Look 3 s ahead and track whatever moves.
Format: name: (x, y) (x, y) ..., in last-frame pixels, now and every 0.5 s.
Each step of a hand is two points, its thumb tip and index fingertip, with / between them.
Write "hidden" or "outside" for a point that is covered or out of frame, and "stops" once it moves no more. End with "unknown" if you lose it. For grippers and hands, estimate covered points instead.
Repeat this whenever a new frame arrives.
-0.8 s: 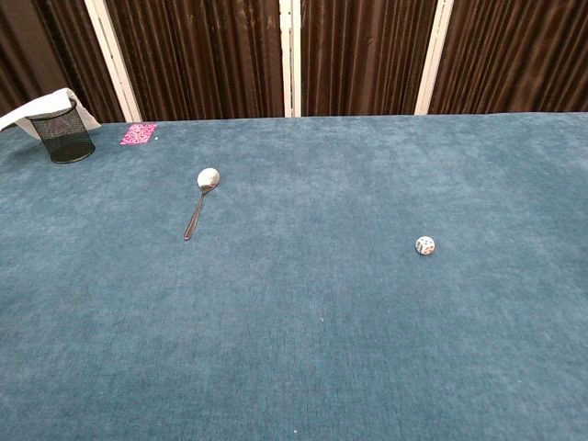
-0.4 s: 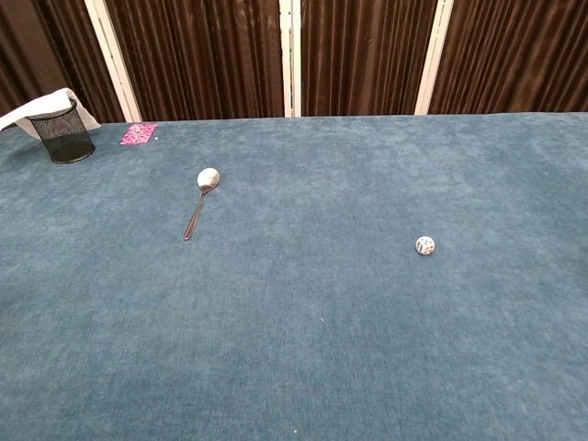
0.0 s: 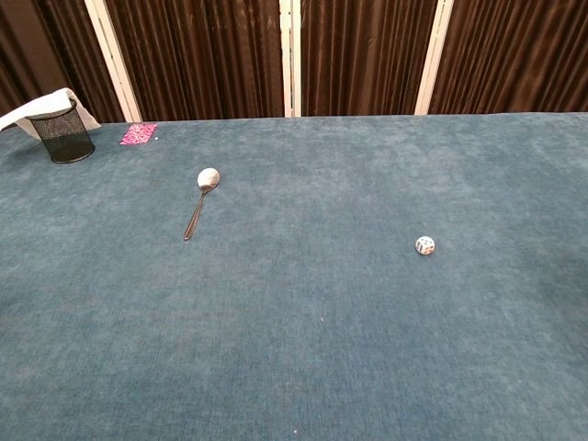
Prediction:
small white die: (424, 245) (424, 245) (424, 245) (424, 245) (424, 248) (424, 214) (450, 225)
robot hand with orange fingertips: outside (470, 221)/(448, 188) (442, 236)/(424, 207) (435, 250)/(422, 228) (430, 252)/(424, 240) (426, 216)/(424, 205) (492, 140)/(475, 119)

